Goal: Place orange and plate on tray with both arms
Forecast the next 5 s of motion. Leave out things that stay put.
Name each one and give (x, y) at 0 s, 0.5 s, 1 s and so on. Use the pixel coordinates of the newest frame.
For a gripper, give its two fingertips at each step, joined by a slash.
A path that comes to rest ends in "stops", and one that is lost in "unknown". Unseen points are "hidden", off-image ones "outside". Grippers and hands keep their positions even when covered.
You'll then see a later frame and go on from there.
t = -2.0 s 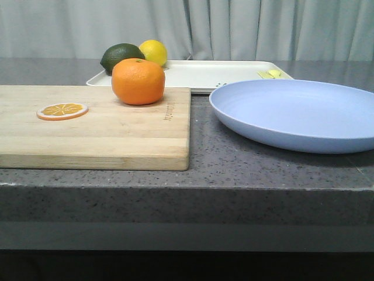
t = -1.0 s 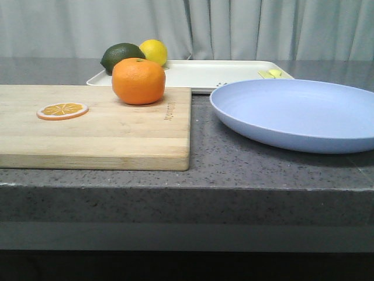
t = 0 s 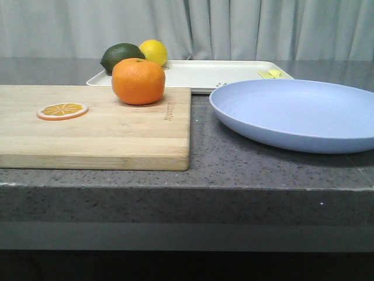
whole orange: (138, 81) (138, 81) (138, 81) (138, 81) (138, 81) (138, 81) (139, 81) (173, 49) (271, 54) (298, 91) (299, 95)
left gripper: outside outside (15, 0)/(60, 14) (64, 21)/(116, 34) (105, 53)/(159, 67) (118, 82)/(168, 98) (119, 83)/(165, 100) (152, 51)/(203, 66) (248, 58)/(307, 74) (273, 92)/(333, 112) outside

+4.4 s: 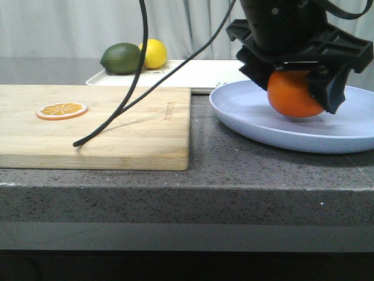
whole orange: (298, 91) (299, 94) (299, 97) (300, 99) (300, 99) (300, 99) (300, 99) (300, 99) (300, 99) (300, 99) (296, 99)
right gripper: outside outside outside outside outside outside outside outside outside (354, 88)/(365, 94) (357, 106)/(366, 113)

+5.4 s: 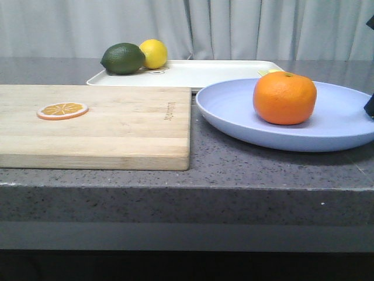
whole orange: (285, 98) (285, 77) (286, 56) (247, 55) (208, 53) (196, 59) stops
light blue plate: (290, 114) (289, 93) (287, 71) (248, 67) (209, 63) (202, 69) stops
right gripper: (366, 110)/(373, 119) (365, 90)/(373, 98) (363, 70)/(371, 78) (313, 68)/(321, 74) (263, 65)/(270, 69) (249, 62)/(263, 69) outside outside outside outside outside

